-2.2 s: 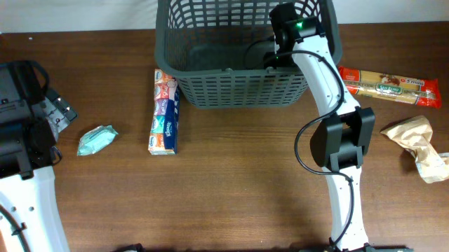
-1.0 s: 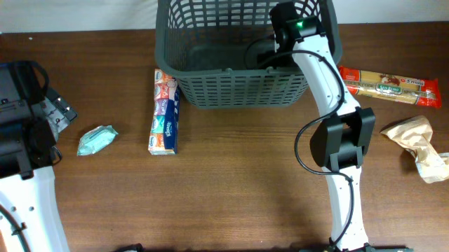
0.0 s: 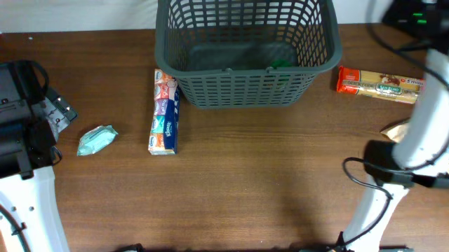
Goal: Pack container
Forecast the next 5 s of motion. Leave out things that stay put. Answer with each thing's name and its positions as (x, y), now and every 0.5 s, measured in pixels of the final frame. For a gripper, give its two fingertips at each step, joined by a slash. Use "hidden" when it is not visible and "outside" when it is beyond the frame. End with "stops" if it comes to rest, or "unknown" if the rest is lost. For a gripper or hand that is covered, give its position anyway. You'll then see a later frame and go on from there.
robot's right gripper: (405, 12)/(446, 35) outside outside outside (433, 106)/(433, 140) (433, 101)/outside (419, 112)/outside (423, 132)/outside (427, 140)/outside (419, 144)/outside (411, 150)/(445, 148)

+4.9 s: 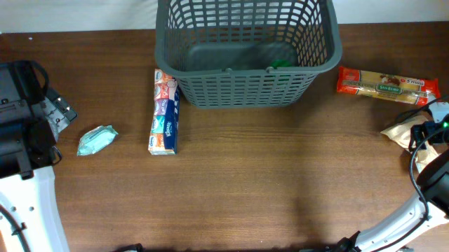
crumpled tan pouch: (421, 147) (419, 146) (418, 146) (416, 147) (432, 109) (422, 43) (356, 9) (300, 13) (280, 37) (265, 55) (255, 64)
robot's right gripper: (413, 149)/(447, 147) (405, 153)/(438, 152) (402, 153)/(434, 153) (415, 152)/(418, 152) (427, 135)/(428, 136) outside outside outside (281, 29)/(284, 29) (266, 33)/(298, 29) (278, 0)/outside

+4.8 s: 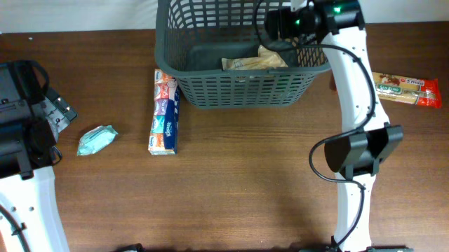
robot's right gripper: (268, 25)/(301, 20) outside (372, 5)/(418, 27) (419, 16)/(445, 55) (392, 39)/(410, 71) (393, 69)/(404, 99) (396, 55)/(399, 86) (391, 64)/(390, 93) (393, 74)/(390, 101) (401, 79)/(396, 106) (401, 74)/(395, 100)

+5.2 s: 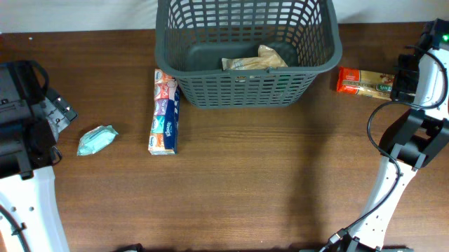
red and yellow spaghetti packet: (389, 87) (389, 88) (384, 103) (384, 104) (384, 101) (409, 78) (414, 15) (309, 7) (292, 36) (290, 37) (287, 38)
robot's right gripper: (401, 73)/(395, 100) (394, 80)/(389, 106) (395, 98)/(393, 122) (396, 100)/(394, 119) (395, 104)/(395, 105) (443, 79)/(443, 80) outside outside (296, 12)/(297, 12) (288, 18)/(303, 20) (277, 2)/(311, 7)

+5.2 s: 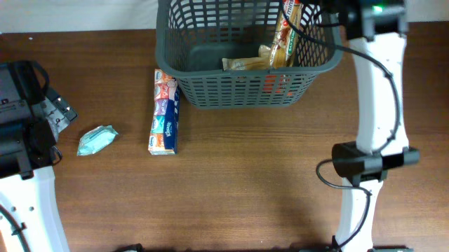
robot's left gripper: (10, 144)/(53, 112) (10, 144)/(53, 112) (10, 144)/(53, 112) (13, 137)/(54, 106) (57, 115)/(98, 95) (90, 104)/(129, 96) (131, 107)/(166, 107) (139, 115)/(171, 114) (139, 111)/(171, 107) (144, 121)/(174, 116) (146, 128)/(176, 123)
robot's right gripper: outside outside outside (432, 94)/outside (410, 113)/(445, 135) stops

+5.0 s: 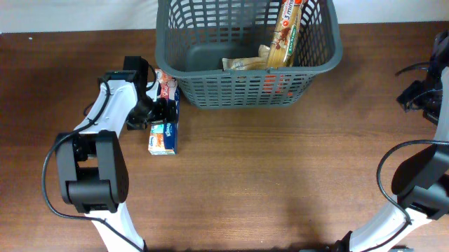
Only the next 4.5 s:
Kleenex tissue multipack: (164, 112) (164, 112) (164, 112) (164, 112) (158, 112) (145, 113) (108, 68) (144, 24) (206, 22) (209, 40)
small teal packet: hidden hidden hidden hidden hidden (97, 140) (84, 141) (77, 141) stops
robot's left gripper: (146, 128)/(176, 123) (145, 133)/(175, 128) (146, 129)/(176, 124) (147, 127)/(176, 123) (155, 128)/(170, 127) (146, 130)/(150, 128) (76, 79)/(81, 75) (162, 10)/(170, 9) (202, 28)/(208, 28) (192, 29)/(218, 28)

